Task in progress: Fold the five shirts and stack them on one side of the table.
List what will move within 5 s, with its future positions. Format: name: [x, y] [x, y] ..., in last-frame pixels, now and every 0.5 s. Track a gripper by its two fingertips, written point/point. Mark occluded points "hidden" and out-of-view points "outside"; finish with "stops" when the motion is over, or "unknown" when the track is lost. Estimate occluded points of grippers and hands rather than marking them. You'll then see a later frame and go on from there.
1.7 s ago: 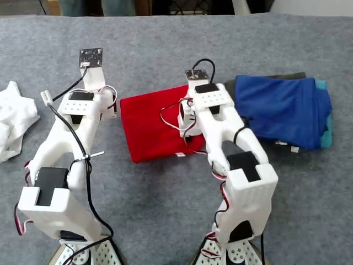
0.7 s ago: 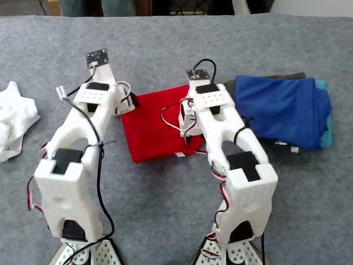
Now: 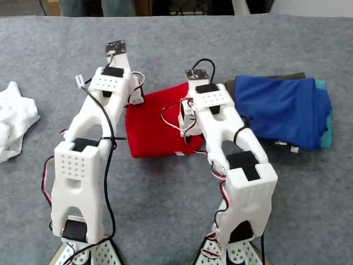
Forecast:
red folded shirt: [167, 119] [201, 99] [236, 79] [265, 85] [271, 94] [266, 96] stops
left gripper: [129, 107]/[133, 105] [161, 84]/[166, 83] [193, 61]/[198, 60] [221, 67]/[225, 67] [224, 76]/[235, 75] [206, 75]/[227, 72] [169, 62]/[193, 60] [114, 62]/[137, 61] outside outside outside
right gripper: [188, 139]/[199, 136] [229, 119]/[237, 117] [269, 98]/[276, 98] [299, 100]/[306, 101] [310, 107]/[319, 108] [304, 105]/[318, 107] [290, 99]/[304, 101] [279, 105]/[290, 107] [271, 80]/[283, 81] [269, 77]/[281, 78] [267, 74]/[279, 75]

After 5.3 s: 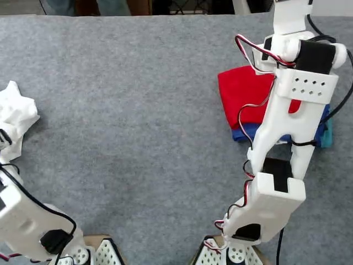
white printed t-shirt: [11, 121] [17, 121] [65, 126] [112, 141] [120, 145] stops
left gripper: [4, 137]/[11, 144] [25, 134]/[29, 138] [108, 132]/[113, 136] [131, 126]/[143, 137] [73, 123]/[86, 113] [65, 118]/[84, 99] [66, 114]/[84, 95] [62, 108]/[84, 87] [71, 119]/[87, 100] [68, 116]/[80, 103] [69, 117]/[81, 104]
right gripper: [266, 72]/[277, 73] [264, 76]/[276, 77] [264, 77]/[275, 78] [255, 77]/[266, 77] [213, 96]/[224, 93] [191, 116]/[200, 111] [187, 124]/[196, 118] stops

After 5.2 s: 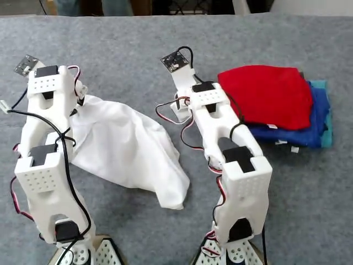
white printed t-shirt: [120, 145] [120, 145] [120, 145] [114, 144] [90, 138] [87, 151] [94, 153] [99, 161] stops
left gripper: [70, 117]/[81, 105] [71, 118]/[83, 104] [73, 118]/[82, 109] [62, 109]/[67, 105] [11, 74]/[16, 72] outside outside outside outside outside outside
right gripper: [188, 125]/[197, 120] [188, 125]/[197, 120] [188, 125]/[197, 120] [188, 123]/[197, 118] [177, 122]/[186, 117] [140, 140]/[149, 135] [151, 125]/[158, 121] [185, 126]/[192, 123] [170, 119]/[179, 115] [124, 147]/[132, 139] [115, 155]/[123, 147]

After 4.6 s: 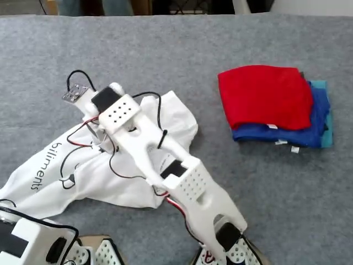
white printed t-shirt: [99, 162] [99, 162] [99, 162] [99, 162] [99, 161] [99, 160] [97, 151] [90, 147] [87, 156] [90, 151] [91, 151]
right gripper: [114, 152]/[123, 144] [115, 154]/[123, 147] [122, 166]/[131, 160] [132, 182]/[139, 178] [132, 183]/[139, 179] [133, 181]/[139, 177] [127, 158]/[132, 154] [137, 129]/[146, 123] [161, 116]/[173, 108] [167, 102]/[174, 99] [172, 93]/[181, 90]

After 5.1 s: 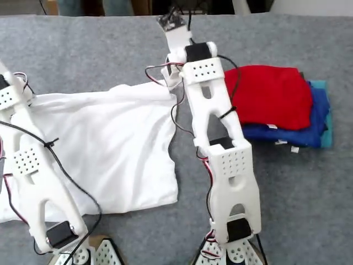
white printed t-shirt: [91, 151] [90, 152] [84, 162] [83, 165] [83, 165] [83, 165] [83, 165] [83, 165] [83, 165] [90, 139] [99, 107]
left gripper: [25, 108]/[31, 104] [21, 110]/[27, 107] [11, 117]/[16, 113] [9, 118]/[14, 114] [8, 118]/[13, 114] [8, 118]/[13, 114] [8, 118]/[13, 114] [9, 118]/[14, 114] [9, 118]/[14, 114] outside outside
right gripper: [173, 91]/[183, 88] [141, 131]/[150, 127] [132, 172]/[139, 168] [137, 155]/[146, 151] [136, 134]/[146, 129] [133, 114]/[145, 109] [133, 115]/[144, 109] [134, 114]/[144, 109] [138, 112]/[144, 109] [156, 80]/[162, 78] [177, 40]/[185, 39]

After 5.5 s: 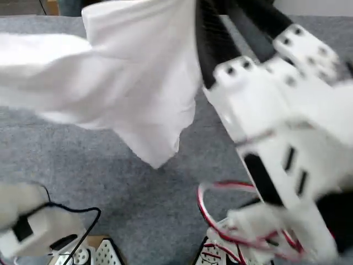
white printed t-shirt: [108, 75] [105, 100] [101, 118] [96, 115] [95, 116] [96, 116] [96, 123] [93, 148] [97, 168] [100, 171] [100, 171]
left gripper: outside outside outside [2, 77]/[8, 73] [13, 98]/[19, 94] [30, 114]/[35, 110] [24, 122]/[29, 118] [14, 128]/[19, 124] [6, 131]/[10, 127] stops
right gripper: [199, 0]/[208, 0] [181, 0]/[190, 0] [154, 3]/[163, 2] [152, 20]/[167, 15] [157, 61]/[172, 56] [139, 109]/[148, 104] [146, 131]/[155, 127] [163, 174]/[170, 168] [176, 186]/[184, 178] [164, 170]/[173, 164] [140, 156]/[148, 153]

